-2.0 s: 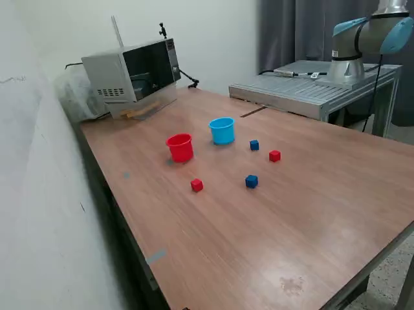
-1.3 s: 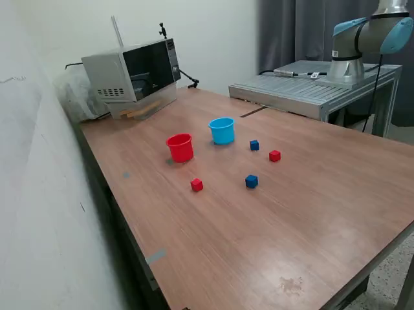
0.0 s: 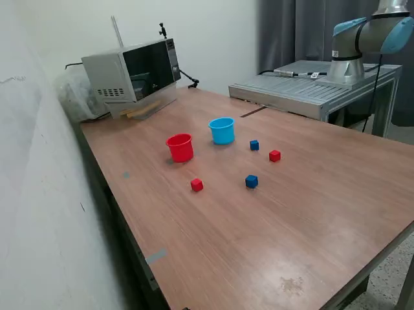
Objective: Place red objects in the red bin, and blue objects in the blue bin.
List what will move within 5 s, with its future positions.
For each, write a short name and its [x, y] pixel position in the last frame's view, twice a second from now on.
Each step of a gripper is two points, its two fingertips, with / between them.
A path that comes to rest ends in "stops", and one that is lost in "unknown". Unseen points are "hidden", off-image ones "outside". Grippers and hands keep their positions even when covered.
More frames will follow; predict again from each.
gripper: outside outside [275, 18]/[299, 18] [248, 84]/[262, 90] [245, 106]/[255, 114] [250, 114]/[260, 123] [252, 127]/[262, 136] [250, 136]/[260, 146] [250, 142]/[253, 146] [246, 144]/[246, 144] [249, 142]/[249, 142]

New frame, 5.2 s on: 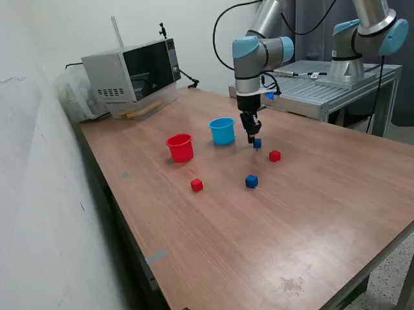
blue cube: [257, 143] [257, 143] [257, 143] [257, 143] [257, 143] [257, 143] [257, 143] [257, 143] [257, 143] [255, 139] [249, 120]
gripper: [252, 142]/[252, 142] [253, 142]/[253, 142] [251, 136]/[251, 136] [250, 125]/[263, 133] [254, 125]/[264, 134] [255, 125]/[262, 134] [257, 129]/[262, 140] [258, 135]/[262, 147] [258, 144]/[258, 144] [255, 143]/[255, 143] [249, 120]/[249, 120]

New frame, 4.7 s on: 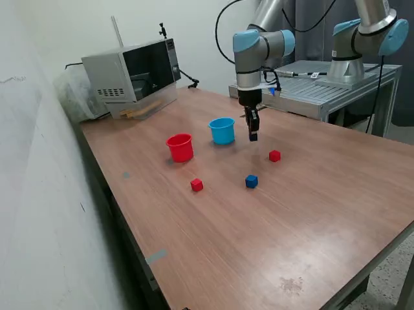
blue cube: [254, 136] [244, 112] [232, 103] [228, 105] [226, 108] hidden hidden hidden hidden hidden hidden
gripper: [253, 137]/[253, 137] [244, 112]/[244, 112] [231, 104]/[231, 104] [228, 107]/[228, 107] [225, 111]/[225, 111] [224, 108]/[226, 112] [223, 102]/[230, 110] [251, 79]/[270, 85] [290, 43]/[320, 44] [280, 94]/[314, 98] [266, 155]/[297, 163]

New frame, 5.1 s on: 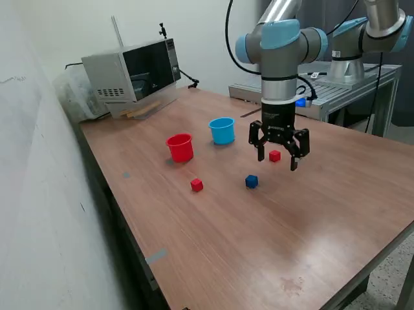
blue cube: [252, 181] [252, 181] [253, 181] [252, 181] [252, 181] [250, 160] [248, 133] [246, 106] [240, 103] [232, 107] [224, 110]
gripper: [262, 160]/[293, 169] [234, 169]/[258, 179] [230, 172]/[253, 182] [242, 176]/[268, 186] [243, 177]/[269, 186] [254, 184]/[254, 184] [257, 167]/[257, 167] [253, 112]/[253, 112] [224, 101]/[224, 101] [221, 110]/[221, 110] [224, 113]/[224, 113]

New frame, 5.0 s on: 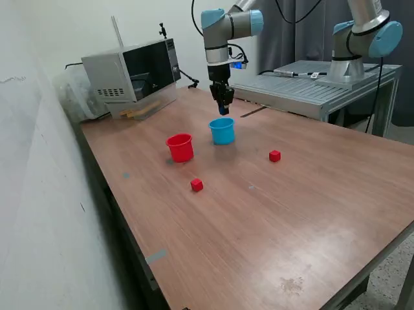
red cube: [275, 156] [275, 156] [275, 156] [275, 156] [275, 156] [275, 156] [275, 156] [275, 156] [275, 156] [272, 152] [260, 136]
gripper: [224, 113]/[224, 113] [215, 106]/[226, 112] [216, 100]/[228, 105] [248, 89]/[268, 92] [279, 89]/[305, 91] [278, 109]/[303, 112] [269, 130]/[292, 136] [267, 144]/[288, 151] [263, 147]/[284, 155] [273, 155]/[273, 155] [273, 155]/[273, 155]

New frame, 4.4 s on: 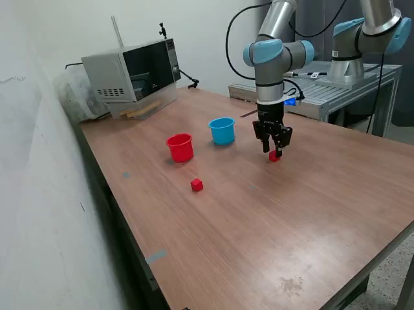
red cube: [275, 156] [262, 139] [249, 123] [237, 107] [195, 96] [182, 104] [183, 117] [183, 123] [180, 122] hidden hidden
gripper: [273, 155]/[273, 155] [274, 155]/[274, 155] [264, 141]/[264, 141] [237, 107]/[237, 107] [196, 95]/[196, 95] [181, 104]/[181, 104] [183, 117]/[183, 117] [183, 123]/[183, 123] [179, 122]/[179, 122] [176, 121]/[176, 121] [173, 112]/[180, 120]

